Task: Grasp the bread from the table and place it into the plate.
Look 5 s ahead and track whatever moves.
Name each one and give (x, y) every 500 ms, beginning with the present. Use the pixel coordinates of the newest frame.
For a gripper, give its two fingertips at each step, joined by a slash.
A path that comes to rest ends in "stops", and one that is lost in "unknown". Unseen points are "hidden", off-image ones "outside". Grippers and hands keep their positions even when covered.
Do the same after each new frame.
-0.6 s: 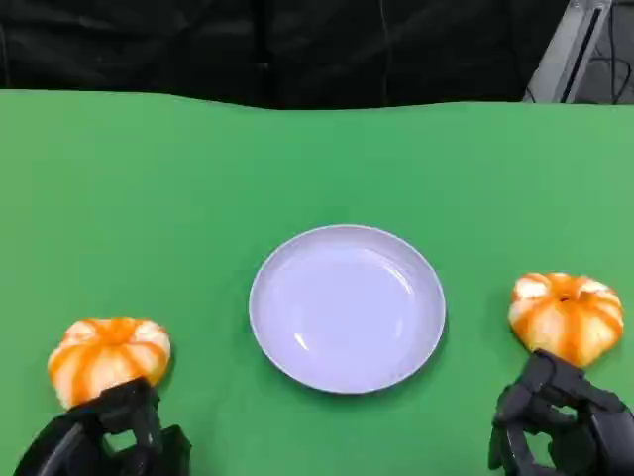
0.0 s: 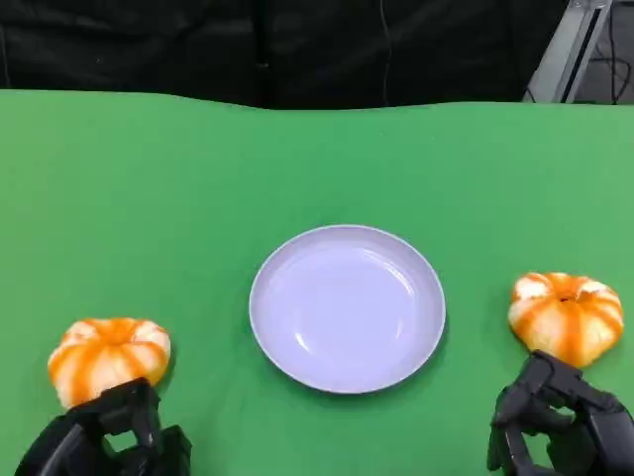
orange striped bread: (109, 365) (109, 365) (109, 365) (109, 365) (109, 365) (109, 364) (110, 360) (118, 346) (147, 315) (192, 289) (301, 282)
left gripper: (147, 418)/(176, 473) (126, 422)/(150, 392) (105, 426)/(124, 311) (108, 431)/(121, 305) (112, 431)/(125, 316) (107, 422)/(132, 324) (110, 408)/(137, 329) (127, 386)/(141, 325) (157, 360)/(163, 297) (200, 338)/(203, 275) (299, 331)/(312, 269)
right gripper: (524, 417)/(492, 467) (523, 413)/(491, 461) (522, 408)/(490, 455) (520, 405)/(487, 454) (519, 405)/(486, 454) (520, 406)/(487, 455) (521, 407)/(487, 456) (521, 408)/(486, 456) (521, 408)/(486, 456) (521, 408)/(486, 457) (519, 413)/(485, 462)

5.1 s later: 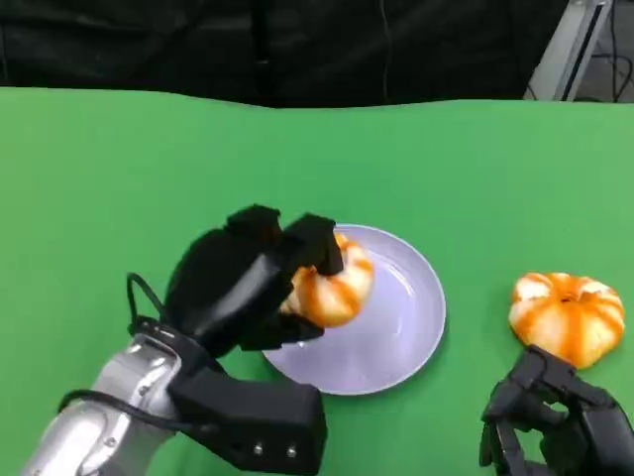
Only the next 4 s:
orange striped bread: (323, 281) (330, 299) (336, 317) (342, 332) stops
left gripper: (319, 330)/(334, 268) (325, 345)/(346, 263) (331, 359)/(357, 258) (336, 371)/(366, 254) (335, 373)/(365, 252) (306, 366)/(341, 290) (235, 356)/(277, 385) (171, 380)/(215, 454) (137, 415)/(186, 473)

